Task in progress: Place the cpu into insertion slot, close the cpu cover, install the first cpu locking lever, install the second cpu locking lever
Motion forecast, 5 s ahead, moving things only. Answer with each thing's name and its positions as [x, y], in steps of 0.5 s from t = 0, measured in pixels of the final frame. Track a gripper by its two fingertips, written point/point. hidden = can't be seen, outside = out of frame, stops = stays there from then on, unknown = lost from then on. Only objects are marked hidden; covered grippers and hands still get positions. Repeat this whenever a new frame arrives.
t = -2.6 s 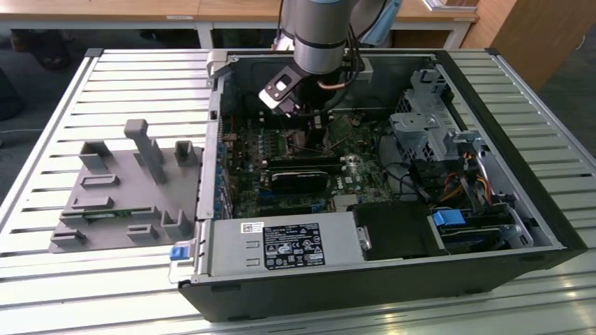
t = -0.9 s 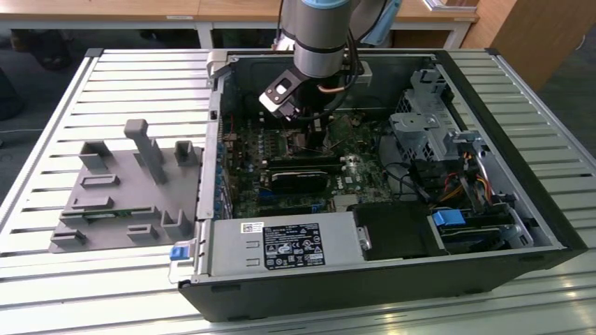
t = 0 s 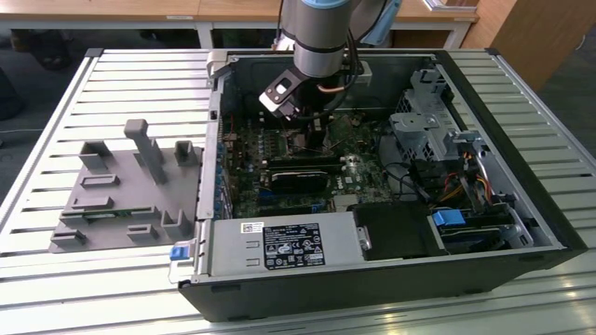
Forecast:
gripper: [309, 158]/[305, 139] [308, 156]/[305, 138] [308, 156]/[305, 138] [308, 155]/[305, 136] [309, 155]/[305, 136] [309, 155]/[306, 137] [308, 152]/[306, 142] [307, 148]/[307, 145] stops

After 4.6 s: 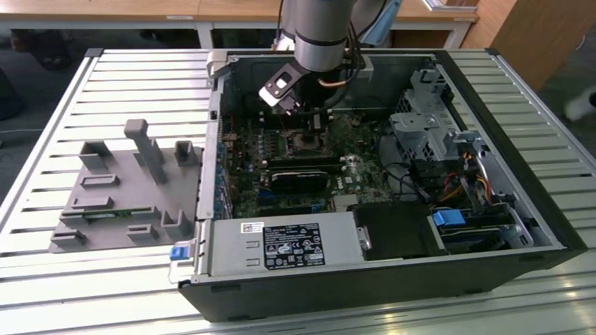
gripper: [307, 146]/[307, 145] [307, 145]/[307, 145] [307, 145]/[307, 144] [307, 144]/[307, 143] [307, 142]/[307, 142] [308, 138]/[308, 138] [308, 133]/[308, 133] [309, 127]/[309, 127] [309, 126]/[309, 126] [309, 129]/[309, 129] [314, 128]/[314, 128]

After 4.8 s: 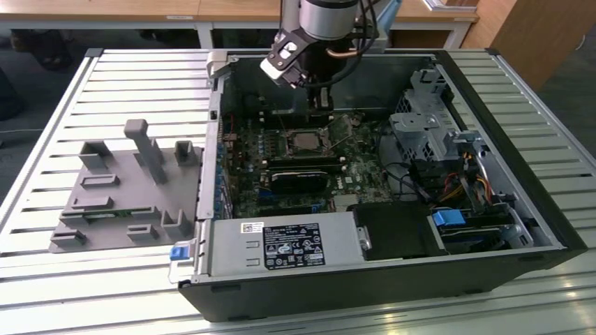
gripper: [312, 129]/[312, 128] [317, 128]/[317, 127] [322, 127]/[322, 127] [326, 128]/[326, 127] [328, 128]/[327, 128] [332, 128]/[332, 127] [336, 127]/[336, 127] [340, 127]/[340, 127] [342, 126]/[342, 126] [346, 126]/[346, 125] [350, 125]/[350, 125]

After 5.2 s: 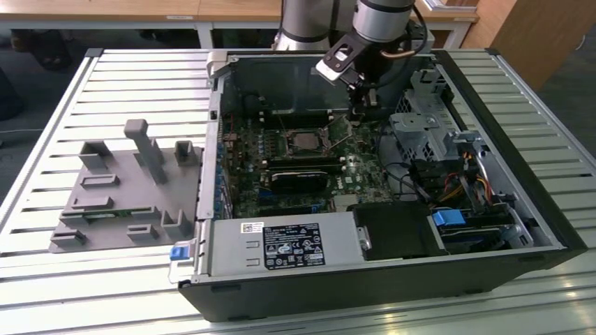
gripper: [351, 126]/[351, 125] [354, 126]/[354, 126] [356, 126]/[356, 126] [358, 127]/[358, 126] [358, 128]/[358, 127] [358, 129]/[358, 129] [355, 129]/[355, 129] [351, 129]/[351, 129] [347, 130]/[347, 129] [342, 130]/[342, 130] [337, 130]/[337, 130]

